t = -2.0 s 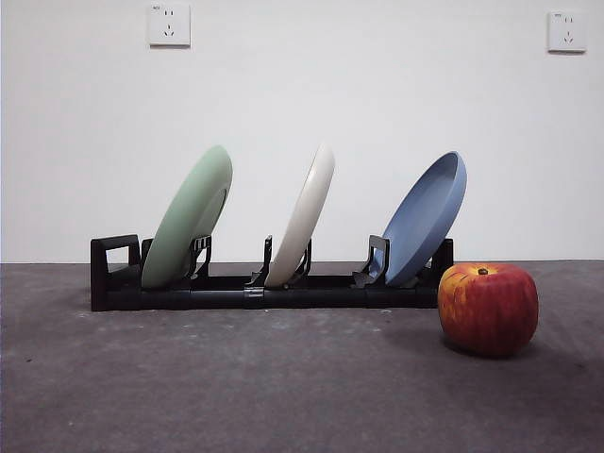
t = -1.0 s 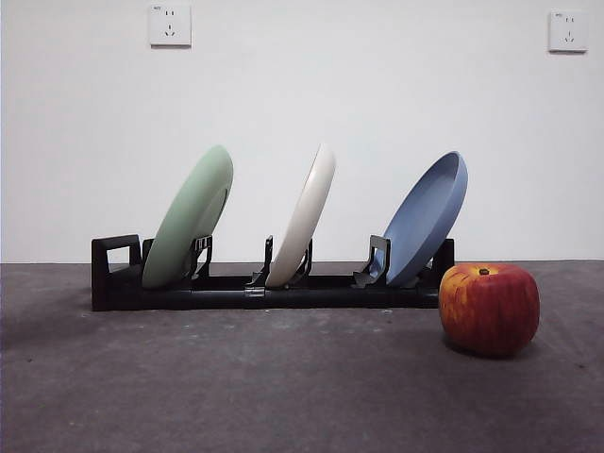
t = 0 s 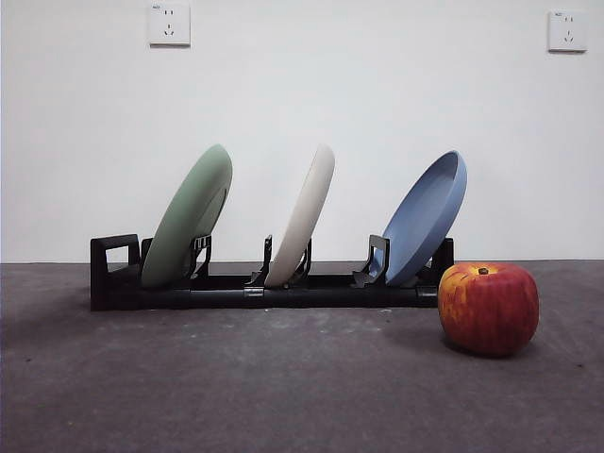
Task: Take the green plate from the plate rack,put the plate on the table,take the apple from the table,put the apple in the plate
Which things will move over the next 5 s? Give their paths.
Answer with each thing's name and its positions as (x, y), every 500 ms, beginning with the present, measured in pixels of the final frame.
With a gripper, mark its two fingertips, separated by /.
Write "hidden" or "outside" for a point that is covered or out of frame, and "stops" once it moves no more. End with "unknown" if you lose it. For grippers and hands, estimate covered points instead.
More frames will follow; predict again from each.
green plate: (187, 217) (187, 217) (187, 217) (187, 217) (187, 217) (191, 207) (225, 11) hidden (174, 143) (237, 289) (242, 332)
left gripper: outside outside (190, 85)/(245, 68) (188, 141)/(238, 126) (204, 160)/(229, 156) (219, 159)/(229, 160) outside outside (239, 96)/(249, 106) (310, 265)/(321, 276) (312, 329)/(336, 344)

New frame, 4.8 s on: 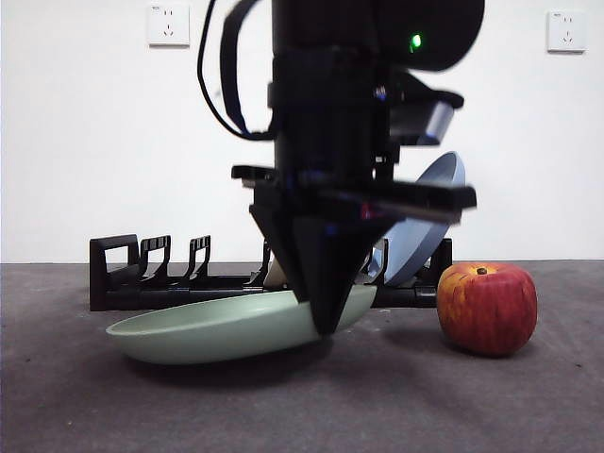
green plate: (242, 325) (243, 340) stops
red apple: (488, 309) (488, 309) (488, 309) (488, 309) (488, 309) (487, 308) (463, 264) (328, 136) (250, 205) (248, 292) (249, 295)
left gripper: (313, 321)/(327, 334) (311, 339)/(347, 356) outside outside outside outside outside outside outside outside outside
right gripper: outside outside outside (478, 168)/(575, 188) (458, 213)/(554, 224) (442, 289)/(542, 291) (423, 259)/(507, 251) (287, 128)/(369, 139) (209, 204)/(290, 205) (209, 299)/(288, 285) (210, 304)/(288, 288)

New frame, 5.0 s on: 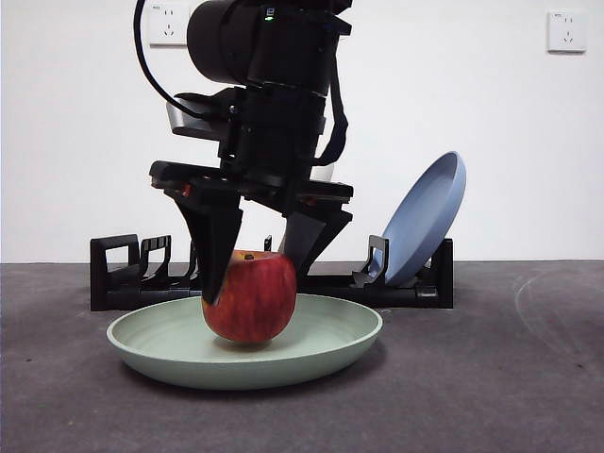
red apple: (249, 295) (244, 297) (243, 297) (242, 303) (242, 305) (242, 305) (239, 305) stops
right gripper: (210, 304)/(288, 288) (205, 304)/(282, 287) (204, 305)/(282, 287) (202, 311)/(280, 293) (202, 312)/(279, 294) (210, 323)/(294, 307) (206, 214)/(292, 222) (198, 100)/(284, 131) outside outside outside

